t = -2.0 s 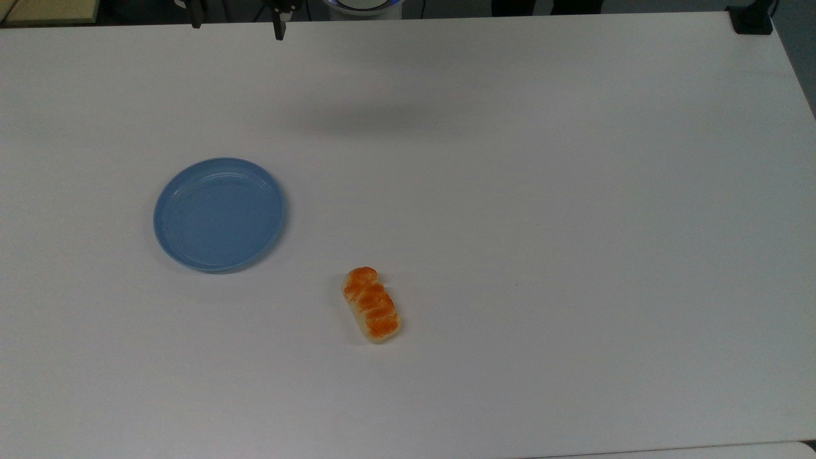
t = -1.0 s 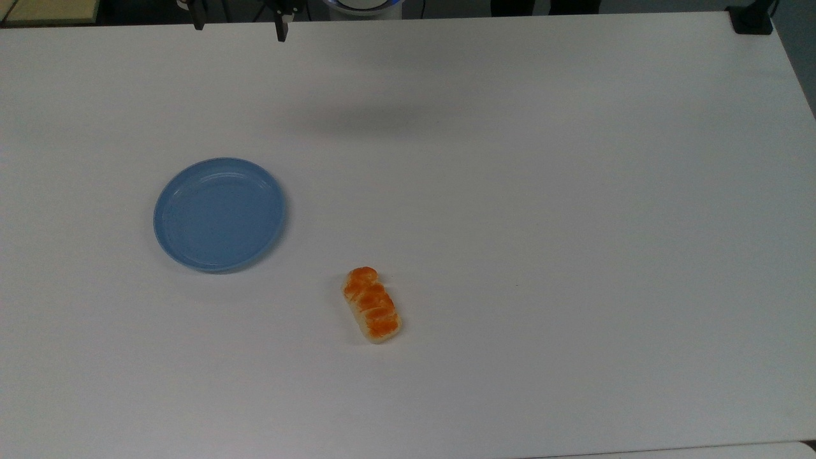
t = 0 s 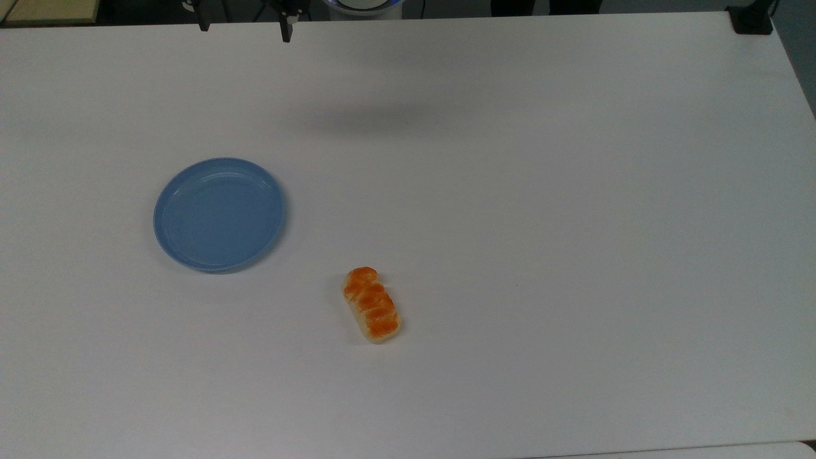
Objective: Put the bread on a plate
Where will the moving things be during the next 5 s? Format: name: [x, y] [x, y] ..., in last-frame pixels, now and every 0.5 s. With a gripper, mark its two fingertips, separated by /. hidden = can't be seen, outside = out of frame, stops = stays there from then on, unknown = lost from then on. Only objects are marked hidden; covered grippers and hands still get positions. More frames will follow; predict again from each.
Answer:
gripper: [208, 26]/[283, 36] [210, 28]/[283, 38] [213, 36]/[285, 46] [233, 103]/[303, 108] [269, 156]/[340, 151] [293, 211]/[359, 200] [324, 251]/[385, 236] [333, 286]/[391, 273] [343, 293]/[400, 281] [341, 299]/[397, 287] [351, 303]/[385, 297]

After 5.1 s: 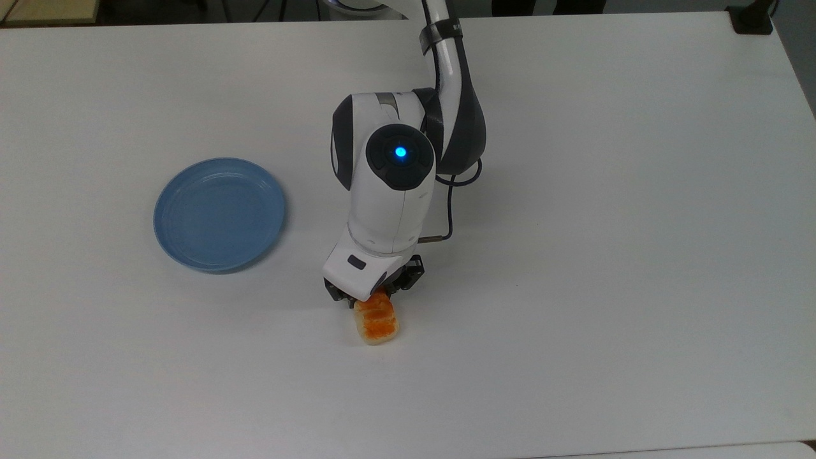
golden bread roll: [372, 306] [365, 292] [302, 208] [233, 138] [226, 165] [216, 197] [209, 212] [214, 218] stops
gripper: [353, 303]/[384, 298] [348, 292]/[376, 289] [292, 202]/[326, 203] [217, 119]/[250, 125] [223, 161]/[252, 168] [206, 180]/[233, 189] [205, 205]/[230, 214] [190, 198]/[235, 217] [163, 149]/[220, 176] [180, 11]/[251, 28] [270, 16]/[344, 21]

